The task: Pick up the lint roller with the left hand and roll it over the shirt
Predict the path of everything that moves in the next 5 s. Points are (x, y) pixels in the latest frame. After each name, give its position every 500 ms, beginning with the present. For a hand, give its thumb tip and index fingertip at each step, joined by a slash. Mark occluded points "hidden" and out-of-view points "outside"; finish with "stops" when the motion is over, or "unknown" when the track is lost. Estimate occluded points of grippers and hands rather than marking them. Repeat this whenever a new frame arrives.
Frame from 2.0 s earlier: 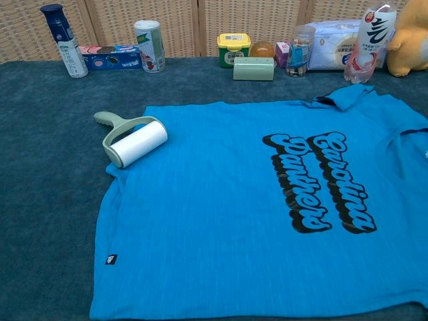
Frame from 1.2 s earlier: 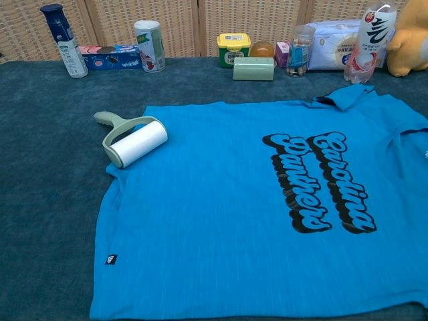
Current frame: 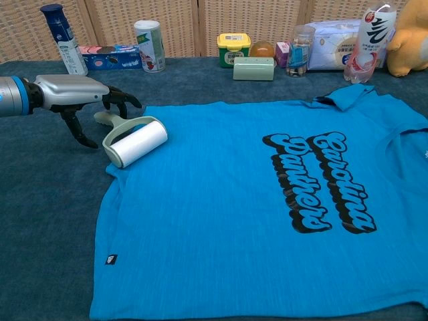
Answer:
green lint roller with white roll: (132, 138) (121, 139) (134, 133) (138, 130) (137, 127) (131, 108) (129, 103) (128, 94) (149, 115) (153, 132) (152, 142)
five-fingered robot hand: (97, 146)/(140, 107) (102, 145)/(126, 119) (117, 140)/(129, 115) (123, 133)/(132, 111) (126, 121)/(133, 109) (116, 130)/(126, 99) (124, 112)/(124, 99) (130, 106)/(124, 100) (150, 124)/(148, 116) (154, 140)/(155, 131) (153, 149)/(155, 139)

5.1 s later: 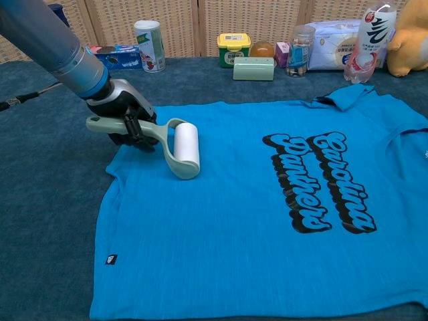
green lint roller with white roll: (152, 143) (174, 146) (195, 146) (224, 137) (265, 138) (275, 150) (244, 153) (211, 149) (179, 143) (157, 135) (146, 133)
five-fingered robot hand: (153, 150)/(155, 140) (173, 153)/(175, 144) (195, 152)/(197, 143) (221, 145)/(224, 136) (260, 147)/(271, 144) (265, 160)/(263, 151) (228, 161)/(231, 152) (196, 157)/(200, 148) (164, 150)/(169, 142) (144, 142)/(149, 134) (135, 140)/(140, 130)

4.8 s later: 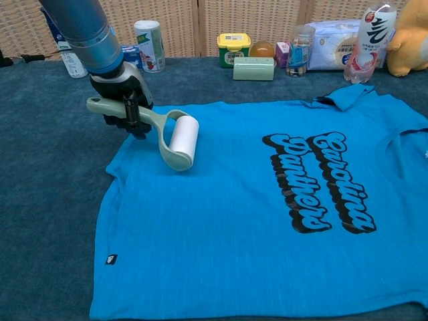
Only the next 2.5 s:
green lint roller with white roll: (152, 132) (137, 136) (182, 138) (212, 136) (204, 141) (191, 147)
five-fingered robot hand: (142, 138)/(146, 129) (124, 141)/(130, 132) (170, 144)/(175, 136) (201, 142)/(205, 133) (190, 144)/(201, 130) (160, 122)/(185, 100)

